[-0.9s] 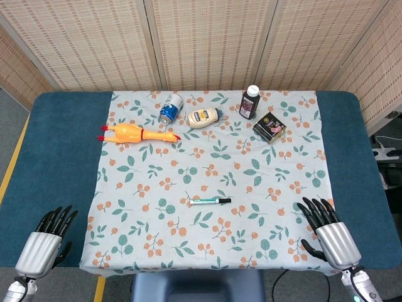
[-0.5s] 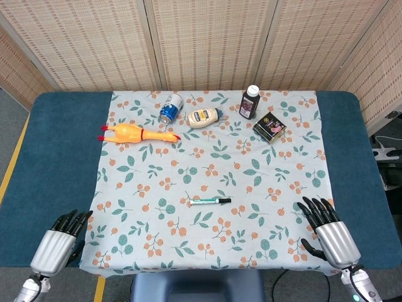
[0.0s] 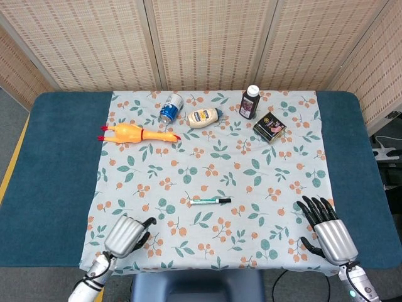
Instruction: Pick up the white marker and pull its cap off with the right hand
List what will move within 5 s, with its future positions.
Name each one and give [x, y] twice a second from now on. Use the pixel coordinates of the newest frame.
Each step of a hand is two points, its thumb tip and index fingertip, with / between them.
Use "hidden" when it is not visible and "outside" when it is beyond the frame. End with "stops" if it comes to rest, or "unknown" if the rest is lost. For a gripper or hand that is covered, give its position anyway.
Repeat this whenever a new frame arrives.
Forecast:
black marker cap: [225, 201] [225, 201] [225, 201] [225, 201] [224, 207] [222, 210] [224, 205] stops
left robot hand: [149, 233]/[155, 222] [178, 217]/[183, 206] [195, 206]/[200, 196] [199, 206]/[203, 195] [198, 205]/[202, 196] [196, 204]/[200, 194] [197, 201]/[200, 191] [195, 202]/[196, 194] stops
right robot hand: [301, 238]/[297, 201] [305, 235]/[301, 199] [308, 232]/[305, 196] [309, 231]/[307, 195] [310, 231]/[308, 195] [302, 231]/[299, 196] [269, 225]/[265, 200] [244, 217]/[243, 202] [236, 210]/[235, 197] [229, 208]/[230, 199] [226, 207]/[227, 201]

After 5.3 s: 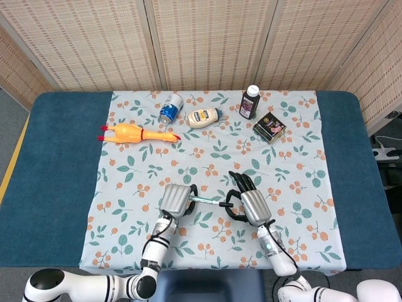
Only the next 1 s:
white marker: [205, 200] [198, 199] [191, 201]
black marker cap: [226, 204] [243, 205] [250, 203]
left robot hand: [193, 201]/[195, 194] [187, 200]/[189, 193] [180, 202]/[183, 193]
right robot hand: [227, 208]/[227, 201] [244, 208]/[244, 202] [249, 210]/[246, 194]

